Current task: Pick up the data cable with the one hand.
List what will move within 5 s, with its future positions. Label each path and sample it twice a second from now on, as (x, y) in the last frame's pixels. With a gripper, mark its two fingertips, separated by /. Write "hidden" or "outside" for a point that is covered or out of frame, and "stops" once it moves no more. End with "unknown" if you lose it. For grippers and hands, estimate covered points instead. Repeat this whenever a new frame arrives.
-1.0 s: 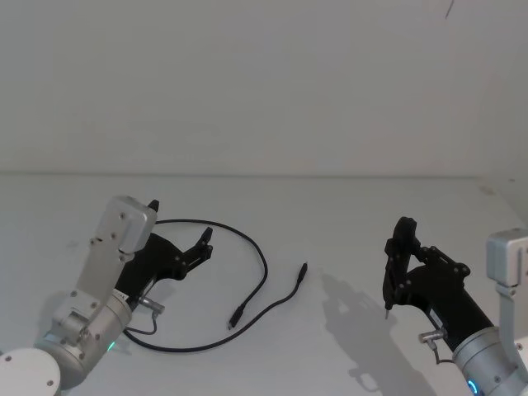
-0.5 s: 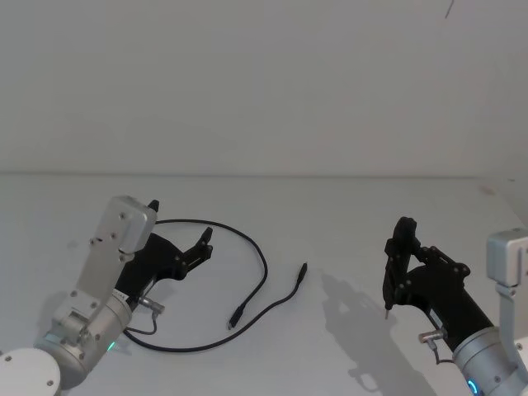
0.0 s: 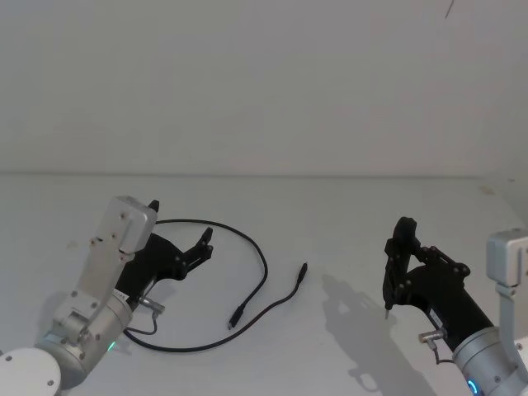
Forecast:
robot's left gripper: (159, 202)/(211, 230) (181, 214)/(230, 244) (199, 256)/(243, 289) (221, 280)/(262, 317) (234, 295)/(273, 333) (249, 301)/(280, 329) (271, 311)/(284, 322) (278, 314)/(281, 317) (265, 323)/(268, 325) (253, 324)/(255, 327) (254, 304)/(256, 307)

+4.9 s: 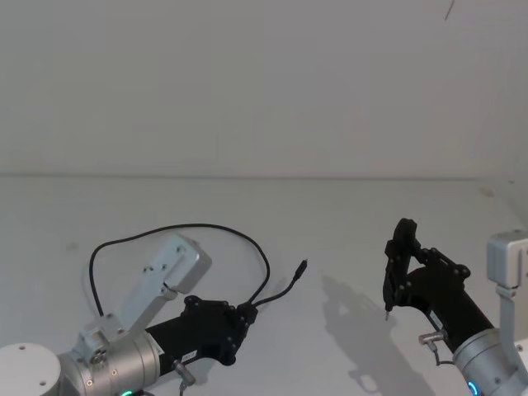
black electric screwdriver: (397, 264) (390, 247) (383, 229) (371, 216) (351, 208) (339, 203) (333, 203) (332, 202) (333, 201) (334, 199) (336, 196)
robot's left gripper: (253, 307)/(256, 310) (254, 298)/(257, 300) stops
robot's right gripper: (392, 241)/(408, 237) (396, 215)/(411, 212) (389, 195)/(405, 194) (370, 194)/(384, 193) (351, 184)/(366, 182) (338, 179)/(353, 176) (332, 179)/(346, 176) (331, 180)/(345, 178) (332, 180)/(346, 177) (335, 180)/(348, 178) (336, 175)/(349, 173)

